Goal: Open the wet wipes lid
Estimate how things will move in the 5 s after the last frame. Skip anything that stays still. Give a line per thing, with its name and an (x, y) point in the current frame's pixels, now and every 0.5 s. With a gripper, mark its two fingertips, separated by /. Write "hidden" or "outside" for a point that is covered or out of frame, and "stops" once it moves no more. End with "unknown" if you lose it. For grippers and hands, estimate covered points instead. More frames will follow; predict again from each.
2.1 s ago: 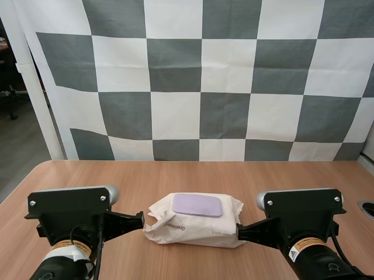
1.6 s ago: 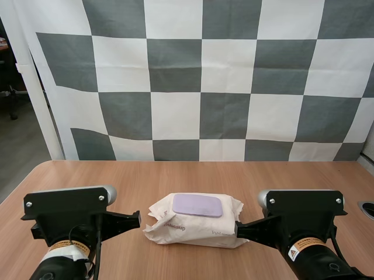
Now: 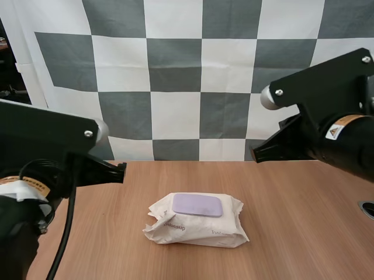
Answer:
wet wipes pack with purple lid: (196, 220) (196, 220) (196, 220) (196, 220) (196, 220) (207, 218) stops
robot's left gripper: (81, 136)/(81, 136) (128, 191)/(135, 194) (127, 199)/(150, 224) (141, 210)/(158, 239) (158, 217)/(172, 242) (182, 222)/(183, 224) (184, 224)/(185, 226) stops
robot's right gripper: (286, 126)/(286, 126) (256, 154)/(257, 153) (243, 169)/(268, 146) (236, 176)/(258, 153) (236, 177)/(257, 153) (220, 198)/(236, 171) (216, 219)/(227, 190) (208, 217)/(216, 188) (212, 217)/(218, 192) (209, 201)/(209, 201) (212, 194)/(212, 194)

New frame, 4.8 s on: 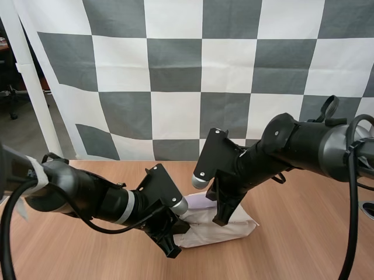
robot's left gripper: (185, 227)/(186, 228) (184, 227)/(185, 228) (184, 227)/(185, 228) (184, 227)/(185, 228) (185, 228)/(186, 229) (185, 229)/(185, 230) (183, 227)/(184, 228) (184, 227)/(185, 229) (183, 195)/(192, 224) (193, 126)/(205, 151) (146, 122)/(146, 122)
robot's right gripper: (211, 195)/(211, 195) (211, 220)/(217, 192) (210, 217)/(217, 190) (210, 204)/(211, 201) (208, 183)/(208, 182) (205, 186)/(205, 185) (206, 202)/(206, 202) (216, 169)/(216, 169) (233, 116)/(233, 116) (254, 84)/(254, 84) (287, 88)/(287, 88)

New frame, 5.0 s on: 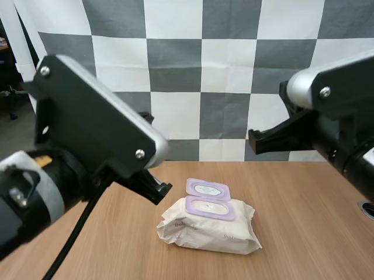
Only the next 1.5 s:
robot's left gripper: (146, 122)/(146, 122) (126, 156)/(126, 156) (119, 180)/(119, 180) (116, 200)/(116, 200)
robot's right gripper: (287, 88)/(287, 88) (266, 149)/(266, 149) (261, 185)/(261, 185) (263, 208)/(263, 208)

